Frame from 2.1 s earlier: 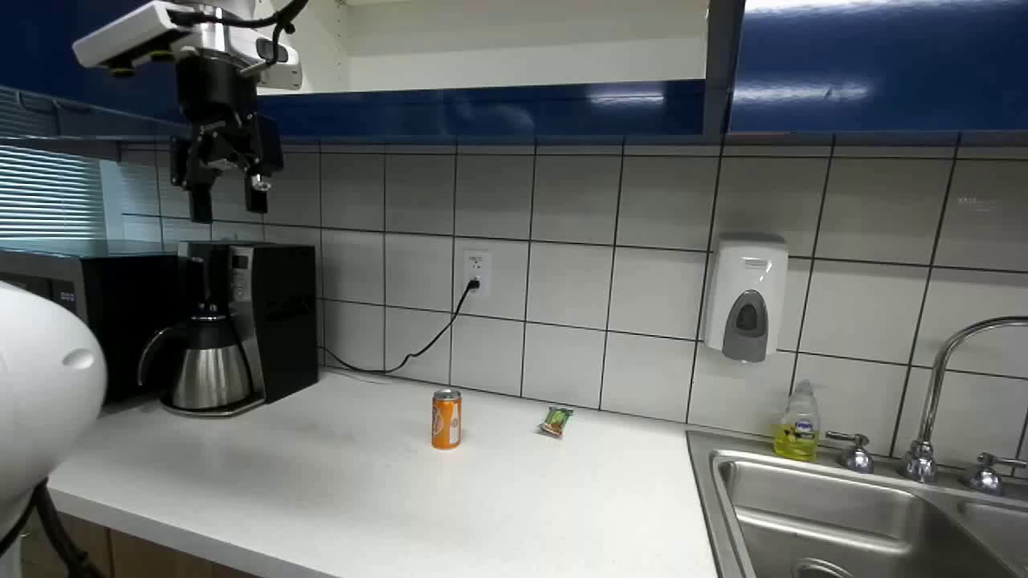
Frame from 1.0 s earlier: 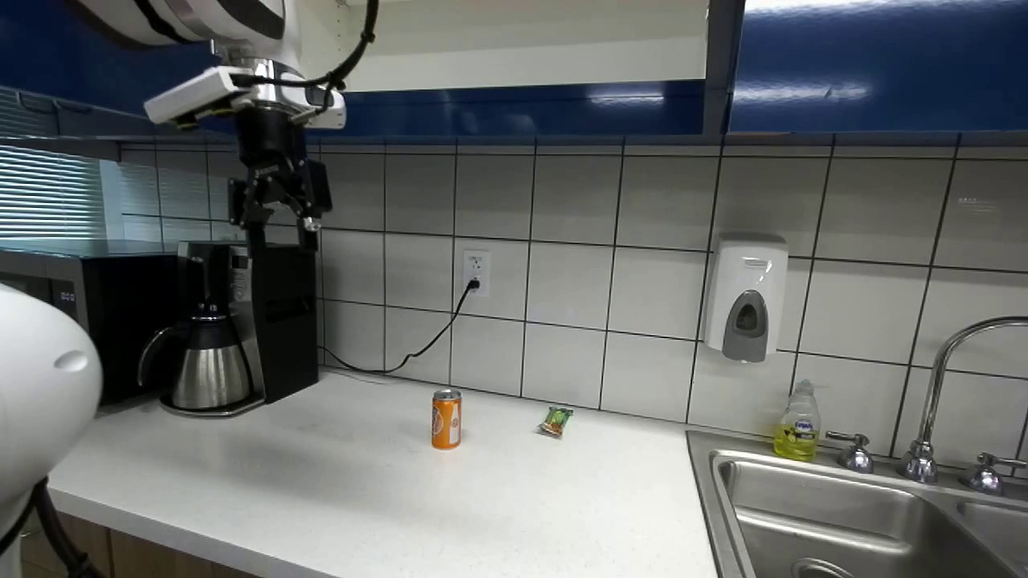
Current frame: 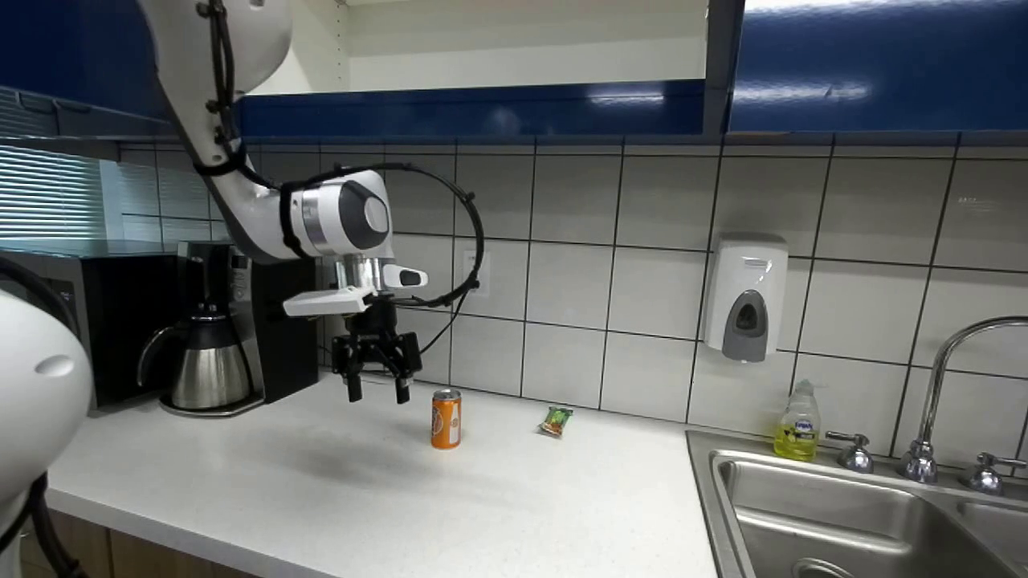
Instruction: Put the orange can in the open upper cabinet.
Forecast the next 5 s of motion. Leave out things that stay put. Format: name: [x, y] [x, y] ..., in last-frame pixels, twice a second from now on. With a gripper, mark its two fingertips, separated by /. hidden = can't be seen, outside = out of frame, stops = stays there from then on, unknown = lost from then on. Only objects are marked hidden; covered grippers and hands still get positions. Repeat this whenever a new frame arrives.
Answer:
gripper: [404, 401]/[358, 401] [435, 432]/[390, 432] [454, 439]/[414, 436] [453, 424]/[417, 421] [456, 426]/[421, 422] [463, 427]/[429, 423] [463, 424]/[429, 421] [463, 421]/[431, 418] [459, 424]/[438, 421] [458, 423]/[437, 420] [449, 415]/[429, 413]

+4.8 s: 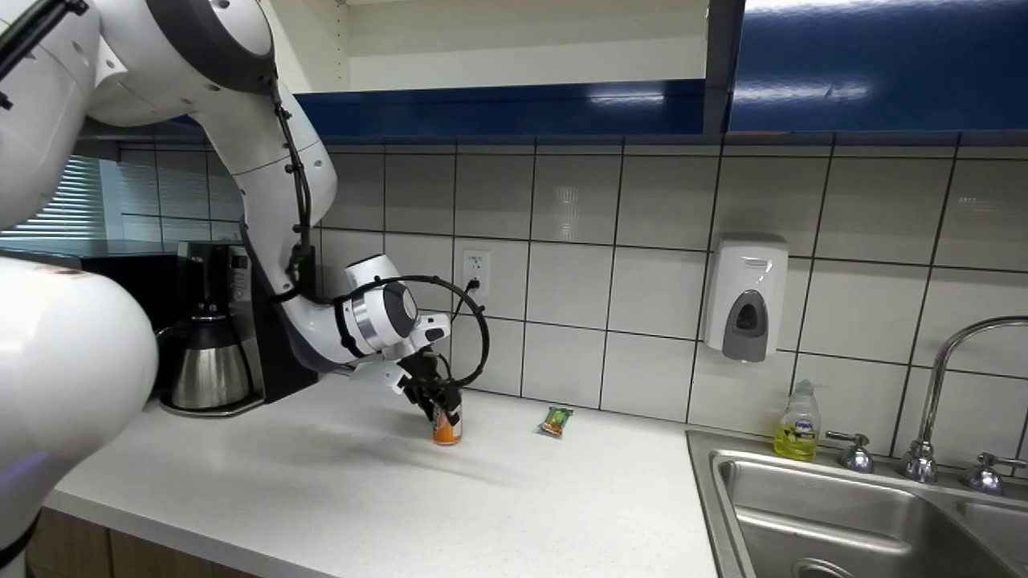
orange can: [447, 416] [428, 389] [410, 362] [398, 348] [377, 323] [360, 299] [344, 267] [333, 234] [328, 200] [323, 167] [323, 135]
gripper: [455, 421]/[434, 419] [439, 398]/[418, 398] [421, 366]/[399, 369] [407, 352]/[384, 355] [389, 329]/[365, 332] [368, 305]/[345, 308] [354, 274]/[331, 278] [341, 237]/[318, 243] [334, 201]/[310, 211] [330, 165]/[307, 178] [333, 133]/[310, 148]

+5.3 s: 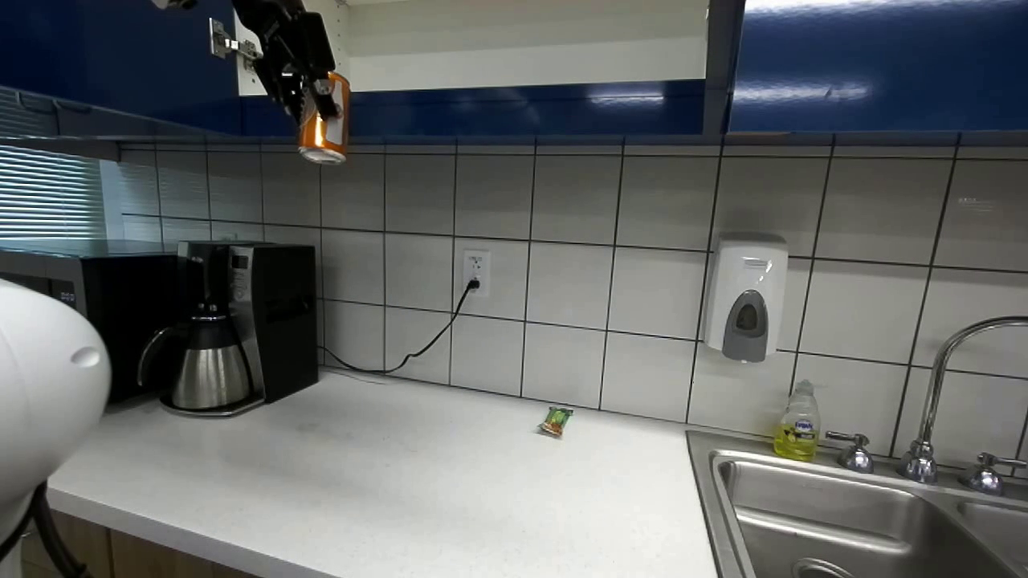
orange can: [324, 119] [332, 99] [340, 83] [347, 65] [358, 52] [366, 44] [374, 37] [385, 43] [398, 50] [412, 54] [423, 56]
gripper: [333, 116]/[311, 131] [340, 96]/[318, 111] [350, 80]/[328, 94] [356, 61]/[335, 77] [365, 49]/[345, 65] [374, 35]/[354, 53] [382, 33]/[362, 51] [393, 40]/[374, 57] [405, 49]/[387, 65] [419, 53]/[401, 69] [430, 56]/[412, 71]

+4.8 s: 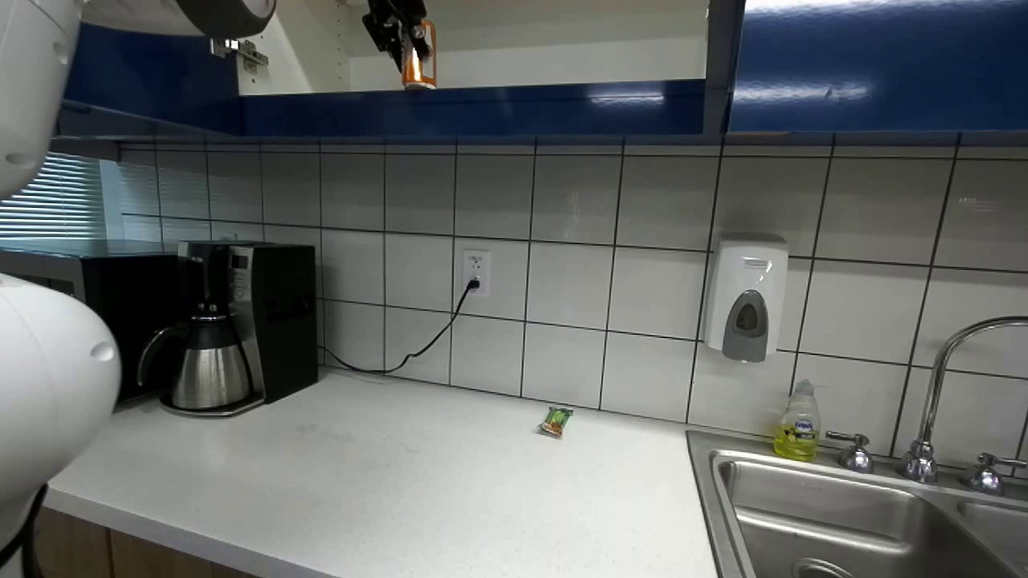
gripper: [426, 55]/[409, 70] [434, 57]/[416, 72] [439, 58]/[420, 74] [442, 58]/[416, 80] [431, 45]/[404, 67] [402, 22]/[374, 44] outside/[325, 5] outside outside outside/[250, 14] [285, 73]/[254, 104]

